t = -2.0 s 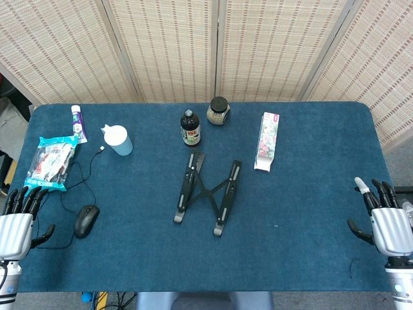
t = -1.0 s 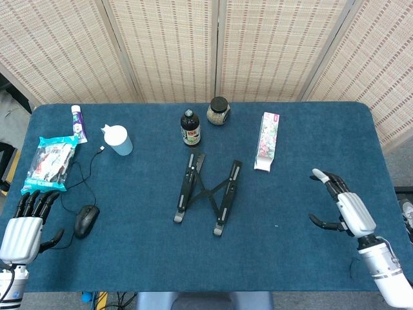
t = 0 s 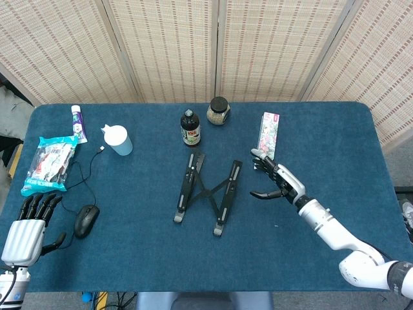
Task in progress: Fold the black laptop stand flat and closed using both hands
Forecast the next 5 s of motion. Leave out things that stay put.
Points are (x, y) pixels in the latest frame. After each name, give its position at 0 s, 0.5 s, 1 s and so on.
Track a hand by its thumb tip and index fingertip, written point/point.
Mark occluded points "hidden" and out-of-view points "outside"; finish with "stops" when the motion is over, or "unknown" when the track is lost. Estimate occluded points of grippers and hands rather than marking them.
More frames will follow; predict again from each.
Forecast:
black laptop stand: (207, 192) (207, 192) (205, 194) (203, 198) (202, 201) stops
right robot hand: (250, 192)/(252, 150) (237, 185)/(238, 147) (228, 186)/(225, 149) (230, 211)/(217, 164) (226, 243)/(205, 190) (225, 255)/(200, 201) (229, 250)/(207, 194) (226, 244)/(208, 192) (220, 247)/(204, 199) (220, 249)/(205, 203) (222, 250)/(207, 206)

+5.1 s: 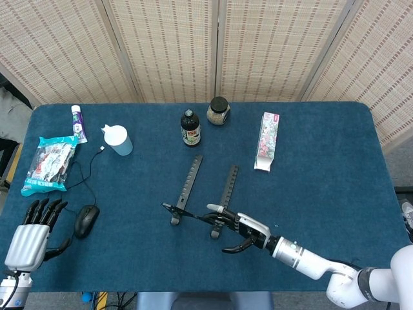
left robot hand: (70, 238)/(67, 202) (70, 238)/(68, 202) (71, 238)/(69, 202) (75, 239)/(80, 198) (99, 231)/(107, 191) (132, 221)/(141, 192) (155, 223)/(165, 201) (164, 226)/(174, 206) stops
right robot hand: (222, 251)/(207, 206) (222, 250)/(208, 206) (224, 248)/(210, 205) (231, 242)/(216, 195) (244, 236)/(228, 181) (253, 233)/(238, 174) (256, 232)/(242, 174) (258, 232)/(245, 175) (258, 232)/(244, 176) stops

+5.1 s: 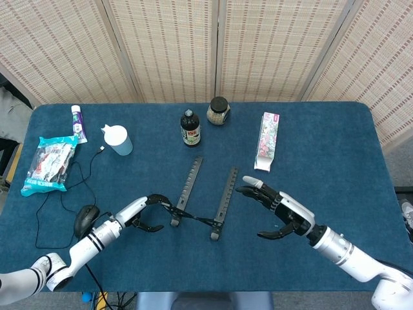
left robot hand: (163, 227)/(171, 206) (164, 229)/(172, 209) (157, 218)/(164, 199) (139, 210)/(146, 188) (125, 204)/(130, 180) (119, 202)/(125, 178) (116, 200)/(122, 175) (118, 194)/(126, 171) (130, 190)/(140, 170) (142, 192)/(154, 173) (137, 195)/(149, 176)
right robot hand: (257, 234)/(243, 178) (257, 234)/(244, 177) (255, 234)/(243, 180) (248, 240)/(234, 186) (228, 240)/(214, 189) (217, 228)/(207, 181) (226, 203)/(225, 157) (245, 197)/(239, 153) (257, 202)/(239, 162) (254, 204)/(227, 170) (245, 194)/(221, 165)

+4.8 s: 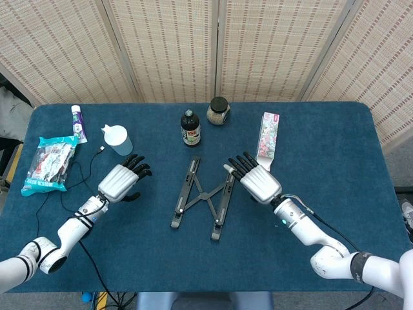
black laptop stand: (204, 197) (204, 197) (204, 197) (198, 196) (190, 197) stops
left robot hand: (139, 193)/(152, 174) (133, 198)/(145, 179) (129, 201)/(141, 181) (125, 201)/(137, 181) (119, 196)/(130, 175) (133, 189)/(147, 166) (147, 190)/(164, 162) (155, 191)/(171, 160) (163, 192)/(177, 161) stops
right robot hand: (251, 198)/(224, 166) (236, 189)/(216, 163) (227, 186)/(208, 161) (219, 183)/(199, 157) (211, 181)/(189, 154) (213, 193)/(190, 170) (213, 208)/(187, 188) (212, 211)/(186, 192) (212, 211)/(186, 191) (210, 209)/(181, 193) (208, 208)/(177, 194)

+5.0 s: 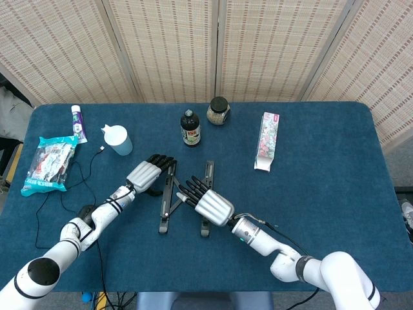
left robot hand: (163, 192)/(176, 161) (163, 193)/(178, 163) (164, 195)/(179, 164) (166, 196)/(182, 167) (159, 193)/(174, 162) (143, 191)/(156, 157) (132, 189)/(141, 154) (126, 188)/(134, 152) stops
right robot hand: (208, 208)/(177, 194) (205, 207)/(174, 192) (198, 206)/(168, 190) (192, 205)/(162, 189) (191, 207)/(161, 193) (193, 213)/(165, 202) (192, 209)/(162, 201) (192, 208)/(159, 203) (190, 207)/(158, 203) (190, 207)/(158, 203) (186, 207)/(159, 203)

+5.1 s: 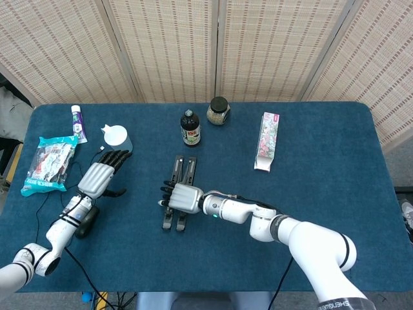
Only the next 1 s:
right robot hand: (185, 207)/(159, 203) (183, 207)/(156, 201) (191, 203)/(159, 187)

